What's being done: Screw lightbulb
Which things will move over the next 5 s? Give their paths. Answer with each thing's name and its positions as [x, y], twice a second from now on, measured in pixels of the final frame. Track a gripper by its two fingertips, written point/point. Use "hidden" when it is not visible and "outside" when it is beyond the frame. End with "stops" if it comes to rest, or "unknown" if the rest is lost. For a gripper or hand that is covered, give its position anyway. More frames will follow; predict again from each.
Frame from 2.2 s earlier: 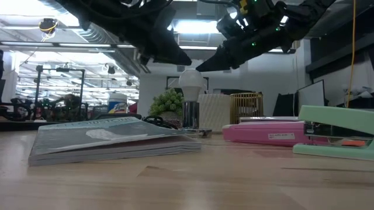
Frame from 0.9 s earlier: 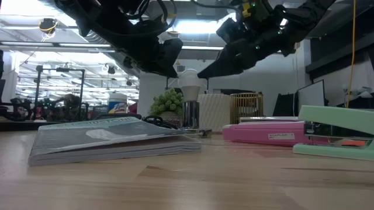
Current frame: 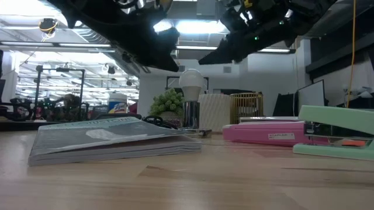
robot's left gripper: [177, 69]/[177, 69] [184, 72]/[184, 72] [181, 76]/[181, 76] [179, 78]/[179, 78] [172, 69]/[172, 69] [183, 63]/[183, 63] [179, 73]/[179, 73] [174, 76]/[174, 76] [169, 70]/[169, 70] [178, 62]/[178, 62] [180, 73]/[180, 73]
robot's right gripper: [199, 63]/[199, 63] [196, 77]/[196, 77] [200, 84]/[200, 84] [201, 83]/[201, 83] [204, 73]/[203, 73] [198, 67]/[198, 67] [197, 76]/[197, 76] [199, 74]/[199, 75] [200, 58]/[200, 59] [200, 65]/[200, 65] [198, 74]/[197, 74]

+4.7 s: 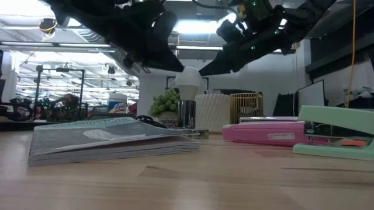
robot's left gripper: [181, 69]/[181, 69] [178, 73]/[178, 73] [169, 74]/[169, 74] [179, 56]/[179, 56] [183, 74]/[183, 74] [172, 75]/[172, 75] [169, 63]/[169, 63] [183, 58]/[183, 58] [180, 72]/[180, 72] [169, 74]/[169, 74] [173, 59]/[173, 59]
robot's right gripper: [198, 74]/[198, 74] [199, 76]/[199, 77] [199, 68]/[199, 68] [201, 54]/[201, 54] [198, 76]/[198, 76] [198, 71]/[198, 72] [199, 53]/[199, 54] [196, 64]/[196, 64] [195, 73]/[195, 73] [197, 68]/[196, 68] [200, 44]/[200, 44]

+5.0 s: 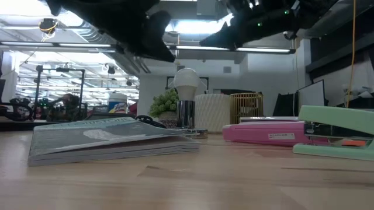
white light bulb: [186, 85] [185, 84] [184, 84] [183, 84] [183, 84] [182, 84] [181, 84] [181, 84] [181, 84] [180, 84] [175, 83]
chrome lamp base with socket: [185, 121] [184, 121] [183, 121] [181, 121] [181, 121] [180, 121] [179, 121] [179, 121] [179, 121] [178, 121] [174, 121]
robot's left gripper: [173, 59]/[173, 59] [177, 73]/[177, 73] [172, 77]/[172, 77] [166, 75]/[166, 75] [174, 58]/[174, 58] [174, 74]/[174, 74] [167, 78]/[167, 78] [162, 72]/[162, 72] [171, 67]/[171, 67] [170, 78]/[170, 78] [164, 84]/[164, 84]
robot's right gripper: [200, 44]/[200, 44] [195, 76]/[195, 76] [195, 79]/[195, 79] [195, 66]/[195, 66] [197, 59]/[197, 59] [192, 75]/[192, 75] [194, 74]/[194, 74] [191, 48]/[191, 49] [191, 60]/[191, 60] [189, 81]/[189, 81] [189, 78]/[189, 79]

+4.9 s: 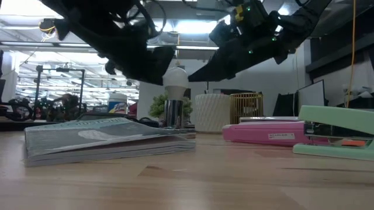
robot's left gripper: [163, 82]/[163, 82] [161, 76]/[161, 76] [165, 59]/[165, 59] [170, 68]/[170, 68] [168, 74]/[168, 74] [162, 73]/[162, 73] [169, 70]/[169, 70] [169, 77]/[169, 77] [162, 83]/[162, 83] [162, 73]/[162, 73] [161, 70]/[161, 70]
robot's right gripper: [189, 79]/[189, 79] [187, 66]/[186, 67] [195, 54]/[195, 54] [191, 81]/[191, 81] [191, 76]/[191, 77] [189, 62]/[189, 63] [190, 63]/[190, 63] [188, 76]/[188, 76] [187, 67]/[187, 68] [186, 58]/[186, 58] [187, 62]/[187, 63]

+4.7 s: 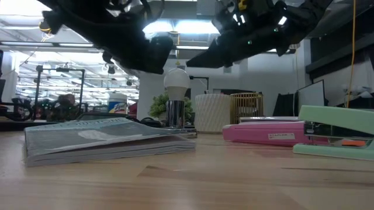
robot's left gripper: [162, 71]/[162, 71] [162, 75]/[162, 75] [167, 81]/[167, 81] [171, 79]/[171, 79] [168, 68]/[168, 68] [165, 65]/[165, 65] [170, 72]/[170, 72] [174, 67]/[174, 67] [170, 58]/[170, 58] [174, 73]/[174, 73] [172, 70]/[172, 70]
robot's right gripper: [187, 64]/[187, 64] [188, 64]/[188, 65] [187, 81]/[187, 82] [189, 85]/[189, 85] [190, 79]/[191, 79] [188, 62]/[188, 63] [187, 78]/[188, 78] [188, 78]/[189, 78] [192, 52]/[192, 53] [191, 74]/[191, 74] [191, 80]/[191, 81]

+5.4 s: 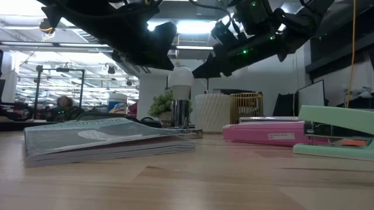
robot's left gripper: [172, 67]/[172, 67] [159, 43]/[159, 43] [168, 69]/[168, 69] [173, 71]/[173, 71] [173, 69]/[173, 69] [174, 66]/[174, 66] [167, 59]/[167, 59] [170, 73]/[170, 73] [171, 71]/[171, 71] [172, 60]/[172, 60] [169, 60]/[169, 60]
robot's right gripper: [190, 77]/[190, 77] [196, 50]/[196, 51] [190, 69]/[191, 69] [190, 77]/[190, 77] [193, 80]/[194, 80] [193, 80]/[194, 80] [194, 53]/[194, 54] [191, 73]/[192, 73] [192, 77]/[192, 77] [195, 64]/[195, 64] [227, 47]/[227, 47]

